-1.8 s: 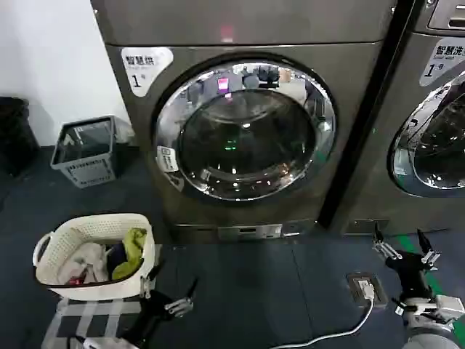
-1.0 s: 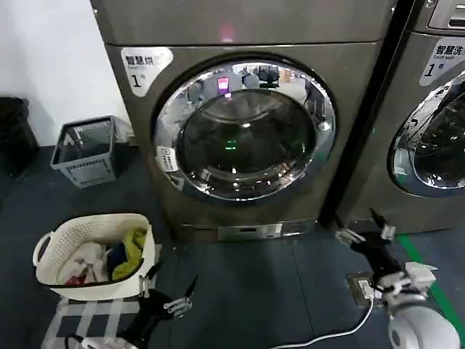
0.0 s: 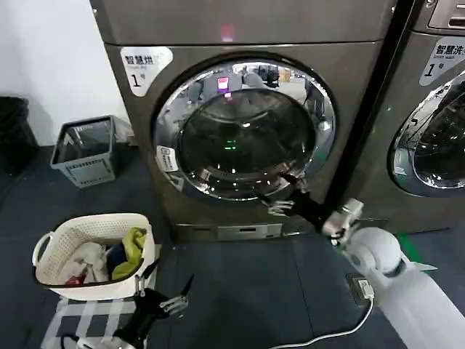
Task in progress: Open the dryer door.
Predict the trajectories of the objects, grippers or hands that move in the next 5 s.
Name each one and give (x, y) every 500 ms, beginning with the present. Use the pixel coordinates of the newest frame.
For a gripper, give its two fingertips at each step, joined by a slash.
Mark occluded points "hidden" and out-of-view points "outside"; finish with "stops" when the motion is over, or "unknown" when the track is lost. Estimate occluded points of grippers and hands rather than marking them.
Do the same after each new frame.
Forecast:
round chrome and glass dryer door: (245, 132) (245, 132) (245, 132) (245, 132) (245, 132) (245, 132) (245, 132) (245, 133) (244, 135) (243, 139) (237, 149)
left gripper: (159, 259)/(193, 274) (159, 258)/(193, 274) (159, 258)/(193, 273) (158, 258)/(193, 273) (158, 257)/(193, 272) (158, 256)/(193, 272) (157, 255)/(191, 271) (150, 248)/(183, 264) (134, 235)/(166, 251) (116, 222)/(150, 233) (94, 212)/(130, 220)
right gripper: (253, 191)/(279, 174) (227, 193)/(254, 168) (200, 191)/(227, 163) (182, 188)/(208, 159) (173, 184)/(198, 156) (165, 182)/(189, 153) (158, 183)/(182, 154) (155, 188)/(178, 157) (156, 198)/(177, 163) (157, 209)/(177, 170) (159, 233)/(174, 187)

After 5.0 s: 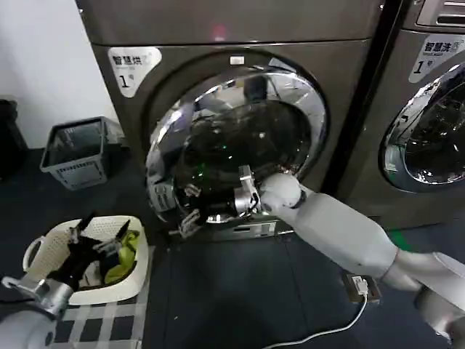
round chrome and glass dryer door: (237, 149) (235, 159) (243, 169) (258, 181) (271, 187) (284, 193) (296, 200) (318, 207) (330, 212) (355, 215) (380, 218)
left gripper: (94, 212)/(130, 220) (94, 201)/(127, 207) (120, 190)/(150, 205) (142, 189)/(167, 211) (174, 197)/(198, 225) (207, 204)/(228, 238) (237, 210)/(254, 252) (254, 213)/(271, 256) (274, 214)/(290, 260) (298, 214)/(316, 258) (321, 213)/(343, 256)
right gripper: (159, 233)/(174, 187) (165, 260)/(181, 209) (193, 284)/(198, 224) (227, 308)/(218, 246) (257, 309)/(245, 250) (287, 310)/(272, 255) (329, 273)/(323, 230) (391, 249)/(402, 220) outside outside outside

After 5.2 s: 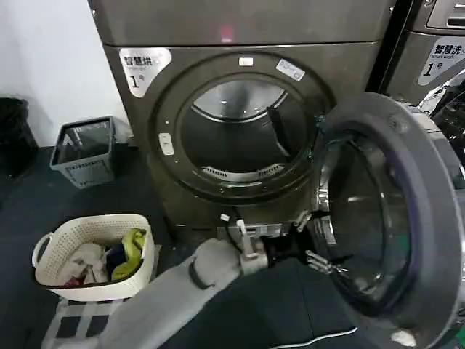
round chrome and glass dryer door: (390, 220) (407, 206) (423, 193) (425, 178) (423, 162) stops
left gripper: (331, 213)/(353, 255) (347, 196)/(372, 238) (364, 178)/(391, 221) (358, 172)/(385, 211) (346, 168)/(372, 201) (369, 177)/(399, 214) (289, 204)/(306, 242) (192, 222)/(209, 253) (132, 236)/(153, 260) (114, 247)/(130, 262) (96, 257)/(108, 264)

